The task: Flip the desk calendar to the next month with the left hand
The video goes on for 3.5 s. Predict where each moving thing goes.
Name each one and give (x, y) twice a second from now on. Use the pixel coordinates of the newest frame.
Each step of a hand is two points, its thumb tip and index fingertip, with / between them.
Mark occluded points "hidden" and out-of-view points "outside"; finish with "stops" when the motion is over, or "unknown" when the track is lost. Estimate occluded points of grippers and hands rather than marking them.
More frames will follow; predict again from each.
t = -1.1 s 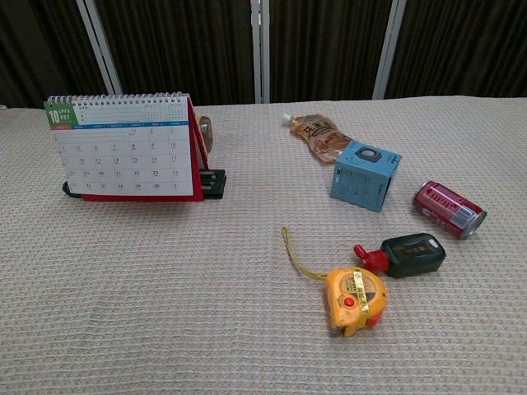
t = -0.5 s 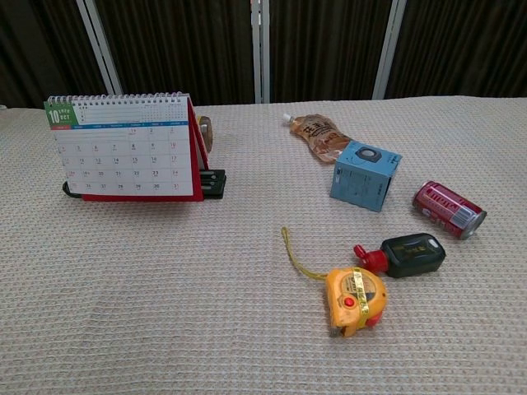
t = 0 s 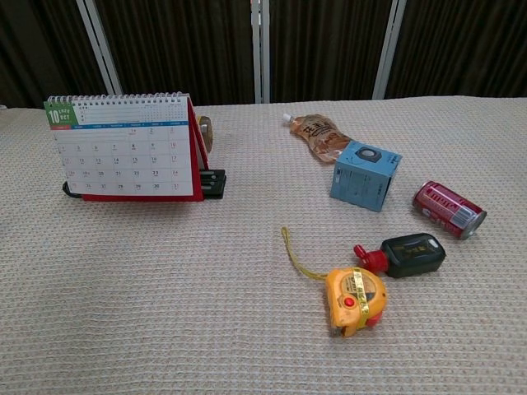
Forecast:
left robot hand: outside (47, 182)/(7, 242) (73, 179)/(37, 236) (90, 174)/(53, 221) (98, 150)/(62, 197) (95, 97)/(70, 153) (94, 57)/(81, 96) (100, 81)/(74, 162)

